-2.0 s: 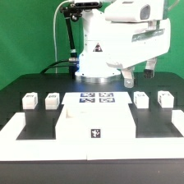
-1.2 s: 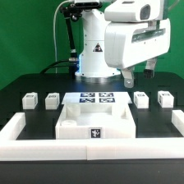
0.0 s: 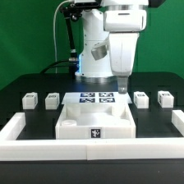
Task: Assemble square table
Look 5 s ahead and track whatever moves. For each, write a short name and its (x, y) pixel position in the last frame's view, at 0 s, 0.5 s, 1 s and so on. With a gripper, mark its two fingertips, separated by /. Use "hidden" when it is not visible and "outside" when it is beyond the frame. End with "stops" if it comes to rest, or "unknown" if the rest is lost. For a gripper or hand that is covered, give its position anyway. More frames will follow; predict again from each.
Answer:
white square tabletop: (96, 121) (96, 121) (96, 121) (96, 121) (94, 121) (92, 120) (95, 121) (108, 122) (113, 124) (135, 127) (146, 128)
gripper: (123, 92)/(124, 85) (109, 99)/(109, 92) (105, 101)/(106, 94) (103, 109)/(104, 101) (103, 110)/(104, 105) (103, 108)/(104, 108) (104, 108)/(104, 107) (113, 110)/(113, 109) (117, 111)/(116, 110) (135, 115)/(134, 114) (145, 115)/(145, 114)

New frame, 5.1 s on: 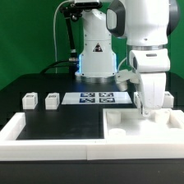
gripper: (146, 115)/(146, 114) (146, 117)/(145, 112) (147, 120)/(143, 110) (151, 106)/(152, 98) (160, 100)/(165, 93) (158, 99)/(170, 93) (161, 97)/(182, 93) (162, 97)/outside (158, 95)/(182, 94) (158, 92)/(182, 93) (156, 92)/(179, 93)

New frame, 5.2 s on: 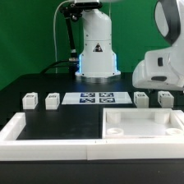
white table leg with tags: (166, 99) (166, 99) (166, 99) (166, 99) (166, 99) (166, 99) (166, 99) (167, 99) (168, 99) (168, 93) (169, 86)
gripper: (155, 92)/(179, 93) (157, 95)/(181, 95) (160, 97)/(182, 96) (161, 97)/outside (159, 97)/(182, 96) (159, 99)/(182, 98) (157, 100)/(179, 99) (162, 99)/(173, 99) (163, 99)/(172, 99) (161, 83)/(171, 82) (164, 84)/(174, 83)

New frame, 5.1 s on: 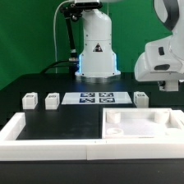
white table leg with tags: (169, 85) (171, 76) (172, 76) (173, 76) (173, 79) (171, 82) (171, 85) (173, 92) (172, 96) (173, 102) (175, 108)
gripper: (164, 85)/(175, 84) (166, 75)/(178, 75) (169, 72)/(181, 71) (167, 71)/(179, 69) (168, 75)/(181, 73) (164, 77)/(177, 75) (163, 83)/(176, 81) (165, 87)/(179, 85) (164, 89)/(178, 87) (164, 95)/(178, 93) (167, 102)/(181, 100)

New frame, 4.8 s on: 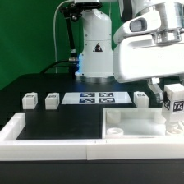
white table leg with tags: (175, 107) (176, 112) (178, 115) stops
gripper: (166, 102)/(180, 100) (167, 104)/(182, 102) (171, 110)/outside (167, 110)/outside (162, 111)/outside (164, 105)/outside (164, 106)/outside (166, 104)/outside (174, 103)/outside (178, 102)/outside (177, 102)/outside

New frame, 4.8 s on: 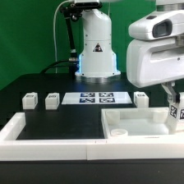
gripper: (178, 102)/outside (175, 101)/outside (173, 101)/outside (174, 100)/outside (164, 101)/outside (162, 104)/outside (161, 106)/outside (164, 108)/outside (168, 108)/outside (173, 106)/outside (172, 106)/outside

